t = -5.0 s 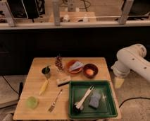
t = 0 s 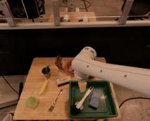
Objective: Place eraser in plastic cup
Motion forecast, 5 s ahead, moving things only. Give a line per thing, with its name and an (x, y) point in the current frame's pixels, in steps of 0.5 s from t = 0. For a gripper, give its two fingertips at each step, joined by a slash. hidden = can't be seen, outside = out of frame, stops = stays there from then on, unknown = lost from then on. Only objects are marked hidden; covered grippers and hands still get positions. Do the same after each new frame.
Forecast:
robot's right gripper: (81, 91)/(75, 74) (78, 90)/(72, 73) (74, 89)/(68, 74) (72, 88)/(66, 75) (70, 88)/(63, 73) (68, 86)/(63, 75) (66, 85)/(61, 76) (65, 89)/(58, 74) (62, 90)/(57, 76) (62, 90)/(58, 76) (64, 90)/(61, 77)

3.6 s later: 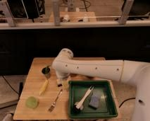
white and black eraser: (64, 81) (64, 81) (64, 81) (63, 81) (63, 81) (62, 81) (62, 81) (61, 81) (61, 80) stops
robot's right gripper: (64, 89)/(58, 74) (62, 91)/(57, 76) (62, 90)/(58, 76) (65, 90)/(61, 77) (67, 90)/(64, 78) (67, 90)/(64, 77) (67, 89)/(65, 79) (67, 85)/(66, 82) (66, 84)/(66, 83) (66, 82)/(66, 81) (66, 81)/(65, 78)

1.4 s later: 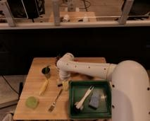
white and black eraser: (64, 81) (63, 81) (62, 81) (62, 81) (61, 81) (61, 80) (60, 80) (60, 80) (59, 80) stops
robot's right gripper: (64, 90)/(61, 77) (67, 90)/(63, 78) (67, 90)/(64, 78) (67, 89)/(64, 78) (67, 86)/(66, 82) (67, 84)/(66, 83) (66, 82)/(66, 81) (65, 81)/(65, 79) (64, 81)/(63, 78) (63, 81)/(62, 77) (62, 81)/(61, 77)

